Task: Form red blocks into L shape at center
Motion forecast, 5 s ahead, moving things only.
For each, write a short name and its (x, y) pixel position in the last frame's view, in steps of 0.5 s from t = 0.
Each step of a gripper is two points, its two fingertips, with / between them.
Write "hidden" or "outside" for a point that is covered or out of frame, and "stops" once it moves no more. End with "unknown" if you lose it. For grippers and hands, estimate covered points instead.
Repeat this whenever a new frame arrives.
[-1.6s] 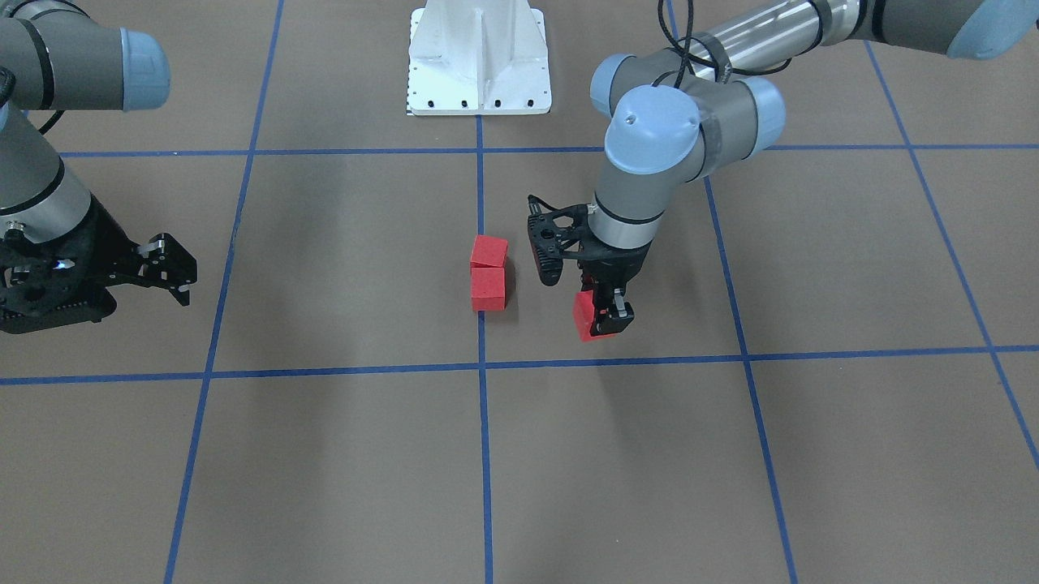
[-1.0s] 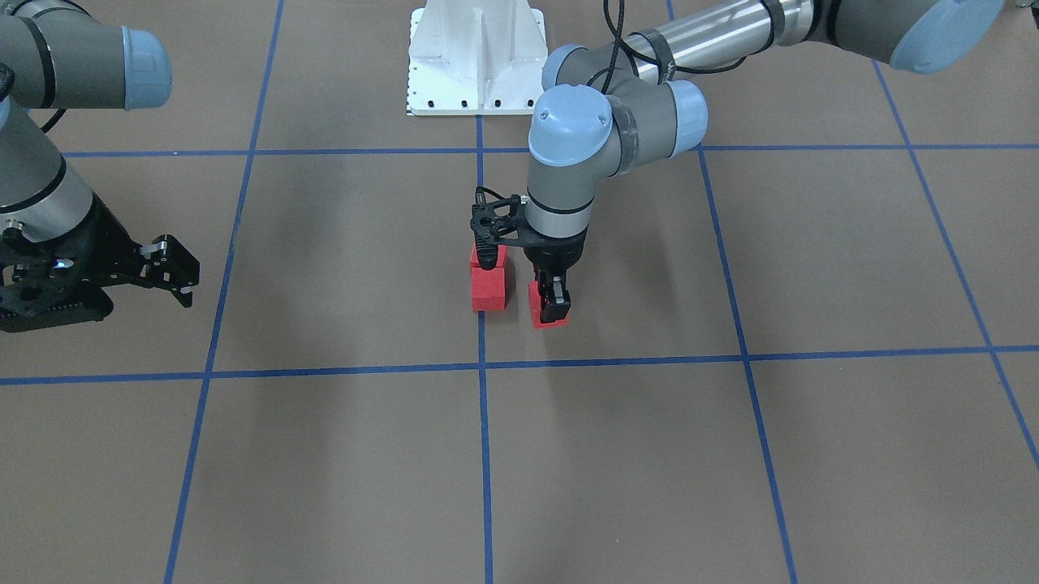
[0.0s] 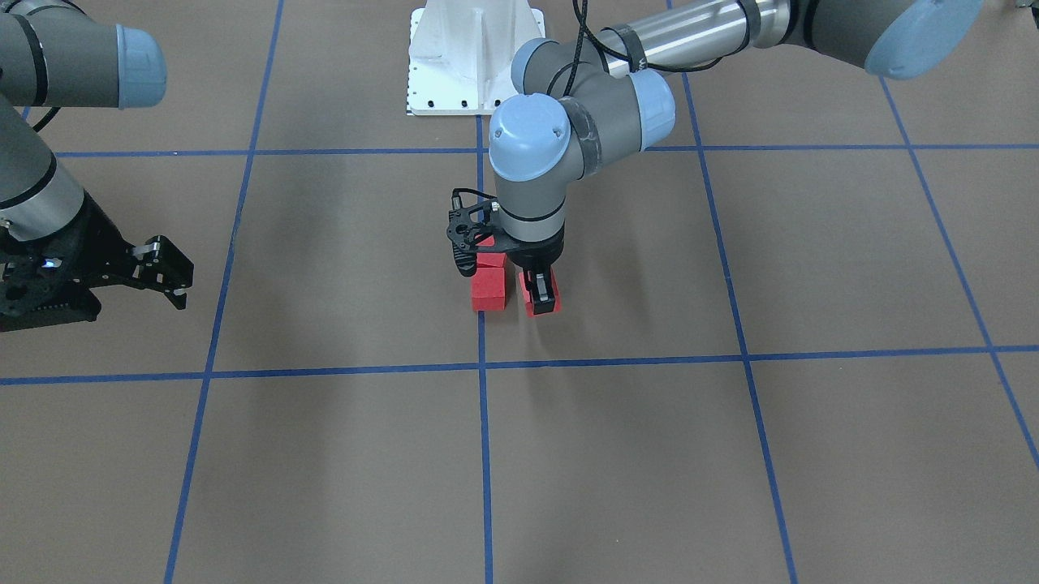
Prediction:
red block: (541, 292) (534, 287) (527, 283) stops
robot's left gripper: (538, 309)/(532, 280) (533, 304)/(528, 275) (521, 296)/(517, 268) (520, 296)/(516, 267) (520, 296)/(516, 267) (519, 296)/(515, 268) (517, 300)/(513, 272) stops

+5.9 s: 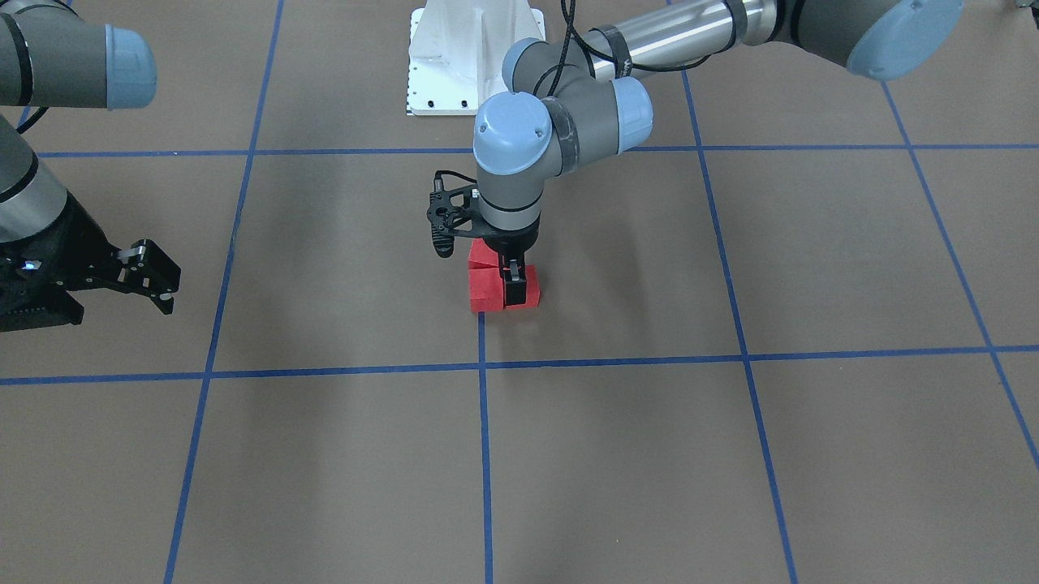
robot's left gripper: (511, 301)/(506, 251) (513, 297)/(506, 244) (566, 308)/(548, 250) (725, 328)/(670, 280) (965, 310)/(890, 278) outside/(1033, 250) outside outside stops
robot's right gripper: (167, 309)/(83, 318) (167, 308)/(83, 317) (168, 308)/(85, 315) (168, 308)/(85, 315) (130, 313)/(43, 322) outside outside outside stops

